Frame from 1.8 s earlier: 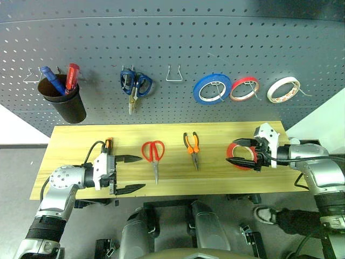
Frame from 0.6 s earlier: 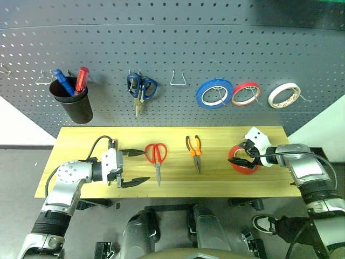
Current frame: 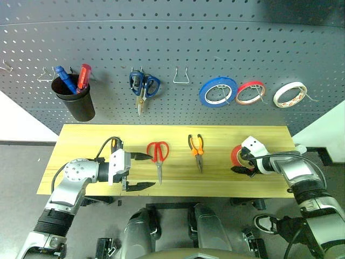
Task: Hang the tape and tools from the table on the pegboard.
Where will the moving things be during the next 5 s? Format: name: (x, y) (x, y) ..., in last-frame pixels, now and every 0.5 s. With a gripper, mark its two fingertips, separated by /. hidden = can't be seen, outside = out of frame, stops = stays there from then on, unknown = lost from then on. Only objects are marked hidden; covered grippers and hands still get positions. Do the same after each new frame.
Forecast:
red tape roll: (246, 158) (248, 156) (249, 155) (251, 144) (252, 125) (247, 105) (237, 96) (231, 95) (231, 97) (233, 99) (234, 100)
orange and black pliers: (197, 152) (197, 151) (197, 150) (195, 149) (189, 151) (185, 151) (183, 152) (184, 153) (185, 154) (187, 155) (189, 156)
red-handled scissors: (158, 159) (158, 158) (158, 157) (156, 157) (151, 160) (147, 162) (146, 163) (147, 164) (149, 164) (151, 165) (152, 166)
black and orange screwdriver: (113, 158) (112, 157) (111, 155) (109, 156) (104, 163) (100, 166) (99, 166) (100, 167) (102, 166) (105, 166) (107, 165)
left gripper: (153, 158)/(156, 183) (152, 156)/(155, 181) (152, 154)/(155, 180) (151, 150)/(154, 176) (151, 142)/(154, 168) (152, 122)/(157, 150) (151, 105)/(159, 132) (149, 98)/(158, 124) (146, 108)/(155, 132) (142, 124)/(152, 146) (139, 143)/(148, 163)
right gripper: (240, 156)/(231, 169) (241, 158)/(234, 167) (242, 160)/(237, 166) (245, 152)/(240, 157) (246, 135)/(240, 142) (241, 115)/(234, 122) (230, 105)/(224, 112) (222, 103)/(215, 109) (219, 113)/(209, 121) (215, 130)/(204, 140) (208, 142)/(195, 152)

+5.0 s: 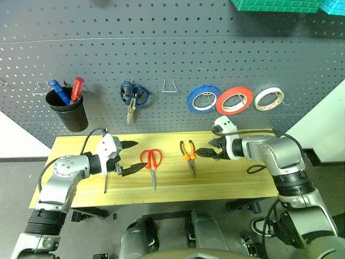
red tape roll: (234, 100) (248, 97) (254, 92) (260, 87) (262, 86) (264, 87) (262, 88) (257, 91) (250, 97) (247, 100) (246, 102)
orange and black pliers: (189, 156) (195, 153) (196, 149) (198, 146) (198, 145) (196, 145) (190, 131) (181, 102) (181, 58) (181, 43) (175, 52)
red-handled scissors: (152, 166) (157, 160) (157, 157) (157, 153) (157, 152) (157, 152) (157, 153) (156, 156) (157, 159) (157, 162) (157, 163)
black and orange screwdriver: (107, 165) (112, 159) (111, 155) (111, 151) (110, 150) (110, 149) (109, 150) (109, 153) (111, 156) (112, 159) (113, 160)
left gripper: (139, 143)/(148, 163) (131, 146)/(140, 166) (135, 144)/(145, 165) (139, 143)/(149, 164) (139, 145)/(149, 165) (137, 146)/(147, 167) (131, 139)/(141, 162) (122, 128)/(132, 152) (116, 113)/(127, 138) (109, 95)/(122, 121) (107, 93)/(121, 117)
right gripper: (208, 142)/(195, 152) (196, 138)/(184, 147) (198, 138)/(186, 144) (200, 138)/(188, 142) (199, 141)/(188, 144) (198, 145)/(190, 147) (193, 131)/(186, 135) (185, 102)/(176, 109) (183, 63)/(173, 68) (184, 47)/(172, 51) (178, 53)/(166, 58)

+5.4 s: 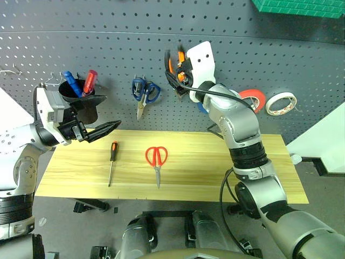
red tape roll: (245, 102) (245, 104) (246, 105) (249, 104) (251, 104) (250, 103) (250, 100) (252, 96) (254, 92) (256, 89) (259, 87)
orange and black pliers: (176, 69) (181, 78) (182, 78) (184, 78) (187, 77) (184, 76) (184, 73) (184, 68) (183, 62) (183, 58) (184, 55)
red-handled scissors: (157, 163) (157, 164) (157, 164) (159, 163) (161, 163) (160, 162) (160, 161) (159, 158) (158, 156) (153, 154) (144, 152)
black and orange screwdriver: (113, 160) (113, 161) (114, 161) (116, 159) (118, 158) (116, 158) (115, 157) (114, 155) (113, 152) (111, 150) (111, 149)
left gripper: (107, 97)/(121, 121) (112, 109)/(126, 130) (119, 124)/(134, 141) (130, 140)/(147, 151) (141, 156)/(160, 162) (147, 164)/(164, 169) (150, 169)/(166, 173) (152, 167)/(164, 169) (154, 165)/(162, 166) (151, 163)/(155, 164) (140, 161)/(143, 162)
right gripper: (178, 67)/(165, 72) (194, 61)/(177, 74) (202, 72)/(190, 88) (204, 100)/(197, 118) (206, 128)/(204, 148) (210, 129)/(210, 150) (212, 130)/(214, 151) (214, 133)/(215, 154) (216, 136)/(217, 157) (216, 136)/(217, 157) (213, 134)/(215, 156)

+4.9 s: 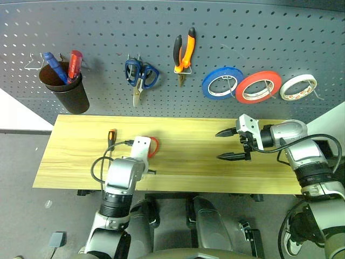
red tape roll: (258, 87) (261, 87) (262, 97) (260, 104) (257, 105) (255, 106) (251, 106) (249, 107) (250, 107) (254, 104) (267, 95)
orange and black pliers: (184, 56) (186, 54) (191, 65) (194, 74) (192, 75) (191, 77) (188, 79) (185, 80) (186, 80) (189, 76) (197, 60)
red-handled scissors: (146, 154) (136, 147) (134, 127) (138, 108) (149, 100) (150, 100) (149, 99) (148, 99) (149, 99) (150, 96) (151, 83)
black and orange screwdriver: (111, 149) (111, 148) (116, 152) (120, 155) (119, 156) hidden hidden hidden hidden (118, 158) (118, 148)
left gripper: (142, 162)/(146, 163) (130, 155)/(133, 156) (129, 137)/(132, 138) (134, 118)/(137, 120) (144, 110)/(147, 112) (143, 109)/(150, 111) (139, 107)/(153, 110) (127, 112)/(150, 117) (107, 129)/(129, 133) (95, 138)/(117, 143) (105, 134)/(127, 136)
right gripper: (215, 135)/(216, 157) (207, 128)/(209, 151) (201, 112)/(202, 137) (197, 103)/(198, 128) (197, 99)/(197, 124) (199, 92)/(197, 117) (203, 85)/(199, 111) (198, 92)/(194, 117) (181, 118)/(178, 141) (167, 132)/(164, 153) (171, 128)/(167, 147)

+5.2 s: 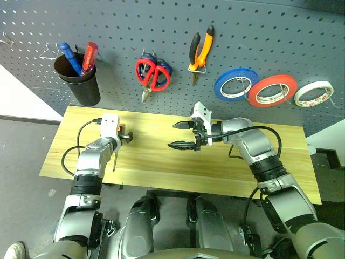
red tape roll: (273, 91) (274, 89) (272, 88) (272, 87) (271, 90) (262, 99) (254, 106) (251, 109) (250, 110) (247, 110) (246, 110)
orange and black pliers: (200, 54) (200, 51) (198, 51) (198, 50) (198, 53) (194, 66) (191, 75) (189, 81) (188, 83) (185, 83) (185, 83)
red-handled scissors: (151, 78) (150, 76) (148, 76) (147, 75) (148, 77) (150, 88) (151, 95) (151, 99) (151, 101) (149, 102) (148, 103)
black and orange screwdriver: (118, 144) (117, 143) (117, 144) (114, 150) (111, 142) (112, 125) (99, 84) (83, 49) (76, 42) (87, 70) (95, 85)
left gripper: (109, 132)/(131, 134) (110, 132)/(129, 134) (112, 136)/(121, 137) (111, 144)/(118, 145) (109, 136)/(116, 137) (111, 119)/(118, 121) (97, 80)/(106, 82) (80, 45)/(89, 47) (73, 37)/(82, 39) (75, 56)/(93, 57) (85, 88)/(108, 97)
right gripper: (172, 126)/(168, 145) (175, 126)/(170, 145) (175, 121)/(170, 142) (175, 117)/(172, 138) (179, 111)/(178, 134) (183, 98)/(183, 122) (184, 86)/(183, 112) (182, 75)/(181, 102) (181, 69)/(179, 96) (182, 71)/(179, 96) (190, 86)/(187, 109)

